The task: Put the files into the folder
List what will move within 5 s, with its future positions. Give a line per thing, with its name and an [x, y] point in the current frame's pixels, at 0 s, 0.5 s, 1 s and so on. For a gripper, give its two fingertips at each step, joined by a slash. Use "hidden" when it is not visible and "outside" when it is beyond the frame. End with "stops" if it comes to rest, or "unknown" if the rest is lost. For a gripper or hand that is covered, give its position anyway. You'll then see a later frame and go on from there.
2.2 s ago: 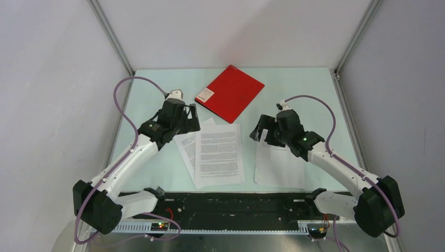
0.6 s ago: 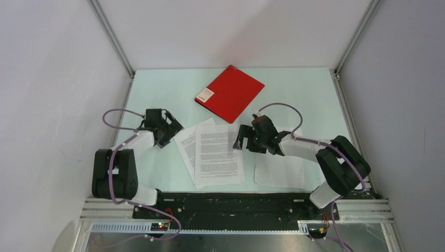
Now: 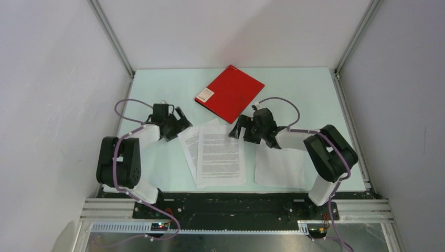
red folder with black interior: [230, 94] [230, 94] [230, 94] [230, 94] [230, 94] [230, 94] [230, 94] [233, 94] [236, 94] [238, 103] [239, 115]
stack of printed pages: [216, 154] [221, 157] [222, 157] [220, 158] [193, 156] [168, 148] stops
robot's left gripper: [177, 135]/[191, 125] [185, 140]/[200, 132] [184, 149]/[200, 140] [178, 152]/[194, 143] [169, 134]/[186, 124] [167, 122]/[184, 112] [192, 111]/[201, 97] [203, 103]/[208, 90] [208, 100]/[210, 94] [213, 100]/[213, 100] [211, 109]/[211, 109]
robot's right gripper: [229, 135]/[244, 139] [223, 130]/[237, 134] [231, 134]/[246, 138] [229, 153]/[244, 156] [202, 157]/[217, 159] [179, 149]/[194, 151] [237, 128]/[251, 133] [260, 128]/[273, 135] [260, 130]/[273, 137] [257, 123]/[267, 133] [251, 124]/[258, 134]

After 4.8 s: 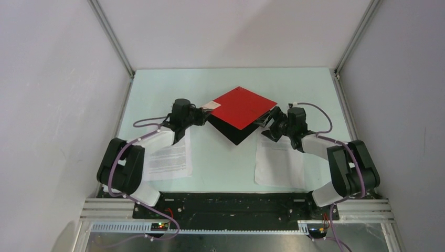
red folder with black interior: [239, 114] [238, 116] [240, 114] [243, 111] [237, 129] [230, 149] [227, 149] [225, 151] stops
robot's left gripper: [211, 110]/[211, 110] [211, 111]/[211, 111] [209, 122]/[210, 107] [194, 123]/[204, 114] [176, 123]/[191, 118] [199, 136]/[211, 133] [210, 141]/[219, 139] [213, 145]/[220, 143] [214, 142]/[221, 140] [223, 129]/[229, 126] [221, 132]/[227, 129]
robot's right gripper: [254, 121]/[262, 132] [249, 127]/[253, 136] [249, 119]/[249, 119] [252, 101]/[252, 101] [249, 115]/[249, 115] [264, 130]/[264, 130] [264, 134]/[264, 134] [269, 139]/[281, 144] [237, 148]/[245, 147] [227, 157]/[237, 155] [229, 153]/[233, 152]

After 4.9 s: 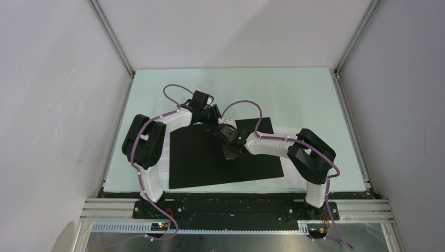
robot's left gripper: [221, 129]/[227, 126] [226, 136]/[231, 134] stops

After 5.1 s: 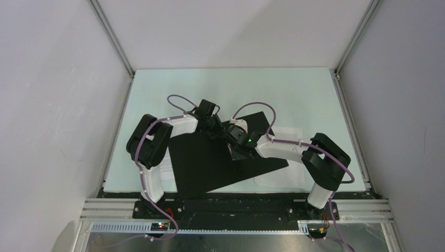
robot's right gripper: [235, 156]/[238, 155] [232, 156]/[234, 155] [235, 156]/[235, 156] [236, 156]/[236, 156] [241, 152]/[241, 152] [243, 148]/[243, 148] [241, 151]/[244, 150] [240, 150]/[242, 149] [239, 151]/[240, 151] stops

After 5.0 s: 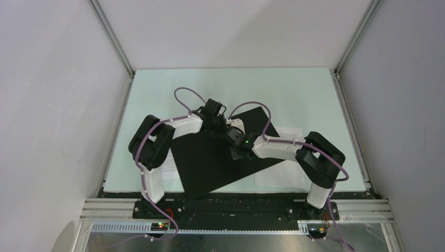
robot's left gripper: [227, 137]/[230, 136] [225, 140]/[229, 139] [230, 138]/[230, 138] [231, 137]/[231, 137] [232, 136]/[232, 136] [233, 134]/[233, 134] [232, 132]/[232, 132] [224, 127]/[231, 129] [198, 114]/[210, 112] [186, 123]/[197, 121] [189, 128]/[200, 125]
robot's right gripper: [237, 153]/[238, 153] [237, 153]/[238, 153] [237, 152]/[237, 152] [240, 149]/[240, 149] [244, 146]/[245, 146] [240, 143]/[243, 143] [246, 138]/[253, 138] [257, 136]/[265, 138] [238, 141]/[240, 141] [230, 132]/[233, 133] [227, 123]/[233, 125]

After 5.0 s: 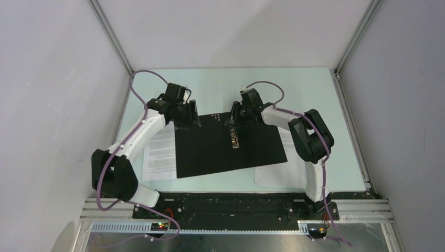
red folder with black interior: [230, 141] [231, 141] [232, 141] [232, 141] [232, 141] [228, 132] stops
white sheet with a few lines of text: [280, 157] [280, 157] [280, 157] [280, 157] [280, 157] [273, 143] [272, 139] [275, 143] [288, 119] [266, 108] [253, 111]
robot's left gripper: [188, 127]/[200, 125] [222, 159]/[234, 158] [253, 185]/[262, 181] [253, 183]/[259, 179] [259, 181]/[259, 181] [257, 156]/[257, 156] [260, 152]/[260, 152] [251, 166]/[256, 159] [226, 128]/[234, 124] [213, 120]/[221, 115] [217, 116]/[224, 113]
robot's right gripper: [226, 123]/[232, 125] [270, 124]/[282, 131] [292, 148]/[303, 160] [295, 150]/[305, 162] [296, 152]/[307, 164] [299, 151]/[311, 165] [289, 160]/[297, 174] [304, 152]/[304, 152] [302, 103]/[302, 103] [262, 84]/[262, 84] [281, 141]/[281, 141]

